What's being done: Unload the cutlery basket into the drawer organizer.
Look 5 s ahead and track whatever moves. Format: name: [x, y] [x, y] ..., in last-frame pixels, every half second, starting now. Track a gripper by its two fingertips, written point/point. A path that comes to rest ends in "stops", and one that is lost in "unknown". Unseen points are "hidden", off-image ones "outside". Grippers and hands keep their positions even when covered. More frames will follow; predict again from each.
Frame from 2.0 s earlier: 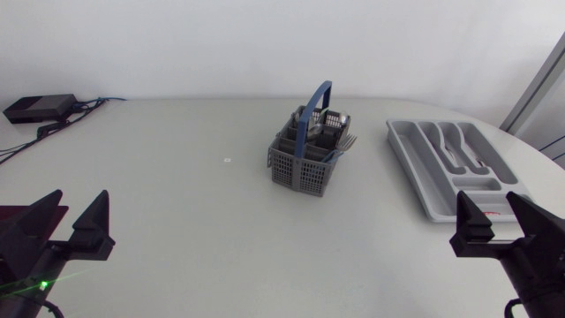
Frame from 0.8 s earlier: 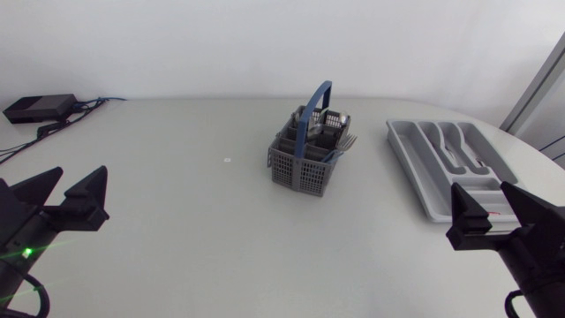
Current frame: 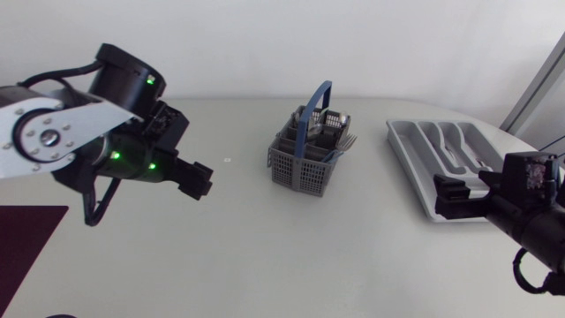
gray cutlery basket with blue handle: [309, 147] [309, 147] [309, 147] [308, 148] [284, 164] [257, 183] [250, 185] [250, 185] [251, 185] [253, 185] [258, 183]
light blue straw: [325, 162] [325, 162] [325, 162] [320, 163] [285, 186] [244, 212] [235, 216] [233, 216] [228, 217] [221, 212] [215, 199]
light blue straw: [327, 157] [327, 157] [327, 157] [323, 158] [290, 178] [255, 201] [247, 203] [246, 204] [242, 204] [233, 201] [224, 193]
small metal spoon: [339, 126] [339, 126] [339, 126] [340, 128] [318, 144] [291, 163] [286, 167] [286, 168] [285, 170] [287, 176] [291, 183]
robot's left gripper: [173, 161]/[209, 180] [247, 138]/[278, 158] [281, 130]/[308, 147] [294, 131]/[304, 136] [263, 150]/[268, 153] [199, 177]/[211, 187] [152, 177]/[176, 197] [164, 200]/[168, 204] [193, 198]/[194, 199] [199, 190]/[199, 190] [210, 172]/[210, 172]
robot's right gripper: [431, 178]/[479, 176] [410, 196]/[451, 184] [401, 200]/[440, 186] [392, 196]/[429, 181] [387, 192]/[423, 176] [362, 178]/[397, 159] [335, 167]/[356, 155] [325, 158]/[326, 158] [304, 163]/[304, 163] [307, 174]/[307, 174] [311, 194]/[311, 194]

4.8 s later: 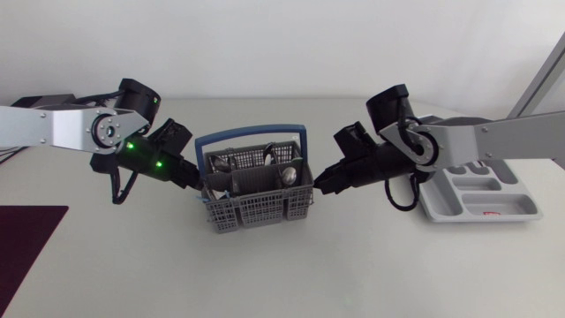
gray cutlery basket with blue handle: [256, 184] [262, 181] [268, 182] [269, 182] [269, 182] [269, 182] [267, 182] stops
robot's left gripper: [204, 179]/[205, 179] [215, 170]/[215, 171] [219, 170]/[220, 171] [190, 153]/[197, 156] [161, 165]/[175, 178] [162, 175]/[176, 190] [169, 177]/[183, 193] [189, 185]/[202, 210] [199, 178]/[212, 201] [204, 176]/[212, 190] [207, 181]/[208, 182]
robot's right gripper: [310, 187]/[310, 187] [315, 195]/[315, 195] [321, 196]/[321, 196] [331, 190]/[334, 188] [337, 196]/[354, 186] [329, 190]/[331, 189] [324, 190]/[327, 189] [331, 201]/[348, 190] [326, 207]/[345, 194] [325, 208]/[344, 195] [325, 213]/[343, 199]

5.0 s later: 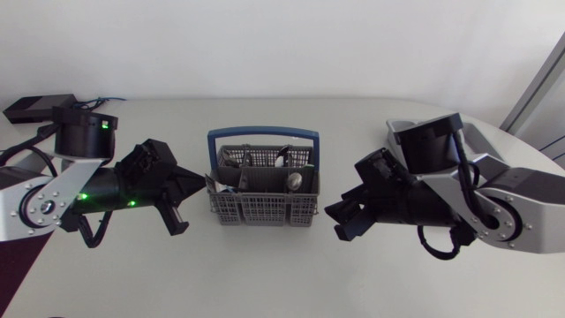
light blue straw: [217, 193] [219, 185] [221, 177] [222, 169] [258, 174] [286, 178] [292, 187] [307, 192] [355, 182] [404, 172] [432, 169]
robot's left gripper: [207, 181]/[208, 182] [192, 159]/[192, 159] [121, 105]/[121, 106] [200, 146]/[200, 147] [257, 145]/[257, 145] [269, 143]/[269, 143] [268, 143]/[270, 144] [235, 58]/[256, 59] [203, 118]/[224, 148] [183, 138]/[201, 181] [192, 159]/[205, 208]
robot's right gripper: [325, 213]/[343, 199] [322, 216]/[340, 202] [325, 216]/[344, 199] [299, 196]/[321, 171] [285, 204]/[305, 177] [284, 198]/[292, 186] [288, 195]/[288, 194] [319, 212]/[320, 211] [406, 183]/[407, 183] [432, 175]/[433, 175] [428, 183]/[433, 183]

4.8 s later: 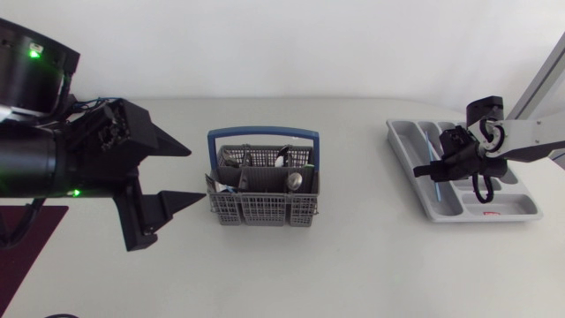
light blue straw: [433, 166] [430, 172] [428, 178] [426, 182] [426, 182] [426, 182] [426, 182] [426, 182] hidden hidden [426, 182]
light blue straw: [227, 189] [227, 189] [227, 189] [227, 189] hidden hidden [227, 172] [232, 161] [281, 185] [306, 214] [314, 214]
robot's left gripper: [188, 153]/[203, 200] [201, 165]/[212, 214] [219, 160]/[225, 202] [225, 165]/[227, 196] [227, 177]/[227, 194] [228, 186]/[228, 188] [219, 162]/[219, 163] [211, 152]/[211, 153] [267, 174]/[267, 175] [292, 197]/[292, 198] [298, 193]/[298, 193]
robot's right gripper: [432, 180]/[433, 180] [422, 184]/[440, 183] [411, 177]/[436, 172] [405, 173]/[432, 166] [403, 177]/[430, 169] [403, 180]/[430, 173] [396, 178]/[424, 169] [377, 178]/[404, 165] [347, 209]/[370, 182] [316, 235]/[331, 207] [310, 230]/[317, 216]

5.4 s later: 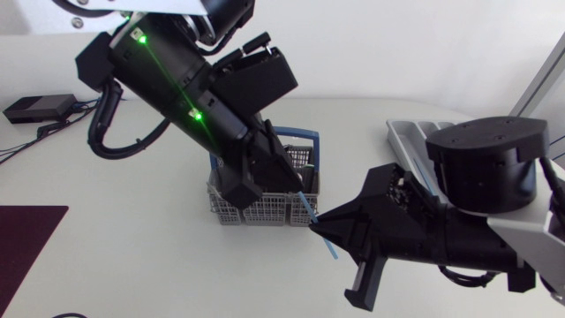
light blue straw: [315, 217] [339, 221] [404, 187] [441, 165] [433, 174] [428, 181] stops
robot's left gripper: [297, 190]/[297, 191] [294, 122]/[309, 149] [258, 96]/[276, 119] [230, 122]/[252, 164] [201, 129]/[222, 178] [180, 138]/[201, 189] [171, 160]/[193, 211] [169, 164]/[191, 214] [168, 163]/[190, 213] [173, 167]/[194, 216] [186, 179]/[206, 227]
robot's right gripper: [311, 228]/[312, 226] [327, 242]/[328, 240] [404, 198]/[405, 197] [438, 170]/[439, 170] [432, 185]/[434, 185] [415, 164]/[432, 162] [329, 173]/[347, 169] [305, 189]/[317, 187] [293, 183]/[301, 182] [288, 183]/[290, 183] [286, 180]/[287, 180]

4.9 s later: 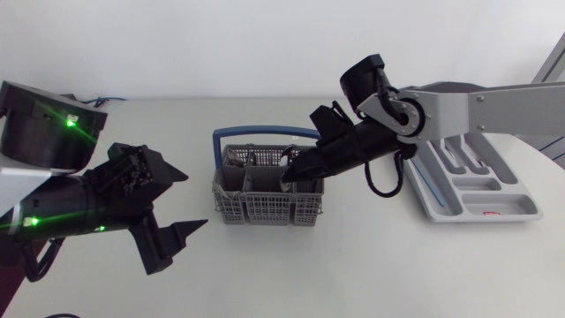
small metal spoon: [290, 188] [297, 177] [316, 157] [391, 173] [466, 189] [511, 202] [497, 206] [495, 209] [495, 209] [495, 209] hidden
robot's left gripper: [186, 177]/[205, 225] [181, 179]/[202, 224] [180, 179]/[201, 224] [178, 178]/[199, 223] [177, 172]/[199, 218] [178, 169]/[200, 215] [181, 164]/[203, 210] [184, 153]/[205, 201] [202, 157]/[210, 214] [217, 162]/[216, 209] [232, 174]/[228, 200]
robot's right gripper: [285, 182]/[285, 182] [291, 167]/[291, 167] [312, 150]/[312, 150] [409, 144]/[409, 144] [497, 175]/[497, 175] [503, 192]/[503, 192] [484, 201]/[492, 200] [477, 181]/[500, 176] [408, 182]/[430, 169] [344, 203]/[364, 185] [322, 207]/[341, 189]

